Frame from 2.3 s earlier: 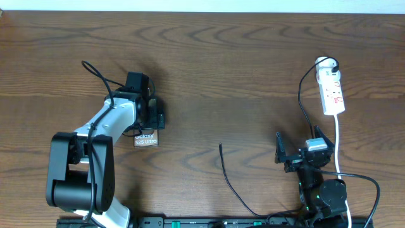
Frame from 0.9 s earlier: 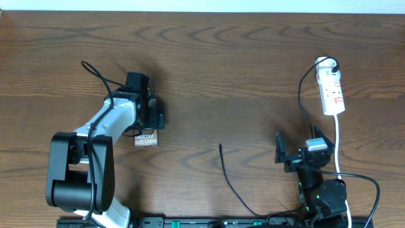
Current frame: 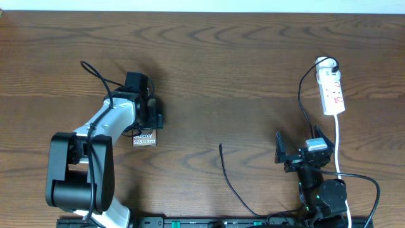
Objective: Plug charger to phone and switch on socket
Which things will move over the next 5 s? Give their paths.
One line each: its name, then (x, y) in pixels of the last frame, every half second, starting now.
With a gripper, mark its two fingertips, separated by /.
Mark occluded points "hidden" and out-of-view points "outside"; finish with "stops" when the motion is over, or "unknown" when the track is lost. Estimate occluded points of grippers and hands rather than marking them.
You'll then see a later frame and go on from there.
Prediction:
Galaxy S25 Ultra phone: (144, 122) (143, 122) (143, 122) (143, 122) (143, 123) (144, 126) (144, 128) (143, 124) (143, 120) (148, 120) (156, 120)
robot's left gripper: (133, 127)/(157, 125) (134, 127)/(155, 125) (135, 127)/(155, 125) (135, 126)/(155, 125) (135, 126)/(155, 125) (135, 132)/(155, 130) (135, 130)/(156, 129) (134, 126)/(155, 125) (133, 122)/(155, 121) (139, 123)/(160, 120) (149, 124)/(168, 119)

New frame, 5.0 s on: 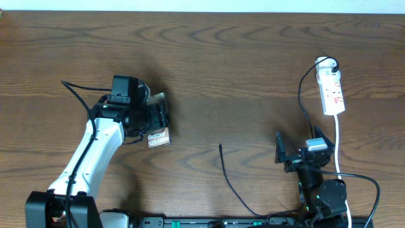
Galaxy S25 Ultra phone: (156, 120) (168, 118) (177, 118) (182, 119) (182, 118) (184, 118) (183, 117) (181, 115) (177, 115) (170, 123) (163, 130)
robot's left gripper: (149, 124)/(168, 119) (164, 124)/(179, 113) (173, 126)/(183, 109) (179, 127)/(188, 108) (181, 126)/(186, 105) (183, 127)/(186, 104) (182, 124)/(182, 100) (180, 123)/(181, 99) (178, 123)/(179, 99) (169, 131)/(175, 109) (160, 139)/(169, 119)

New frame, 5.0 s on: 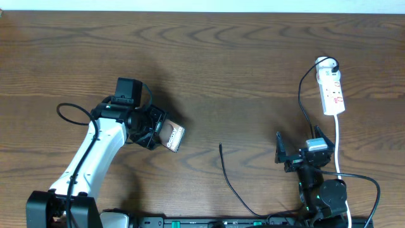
Galaxy S25 Ultra phone: (163, 130) (160, 130) (160, 130) (160, 130) (160, 131) (164, 132) (173, 134) (177, 134) (182, 135) stops
robot's left gripper: (160, 139)/(169, 119) (156, 139)/(165, 119) (155, 139)/(165, 119) (155, 139)/(165, 119) (156, 139)/(164, 119) (159, 141)/(165, 119) (171, 143)/(178, 122) (174, 144)/(181, 123) (180, 143)/(187, 122) stops
robot's right gripper: (278, 133)/(313, 127) (266, 137)/(297, 125) (245, 118)/(268, 103) (231, 98)/(243, 99) (209, 116)/(218, 118) (189, 132)/(200, 132) (183, 136)/(195, 135) (181, 136)/(195, 136) (181, 136)/(193, 137) (185, 136)/(189, 136) (188, 136)/(188, 136)

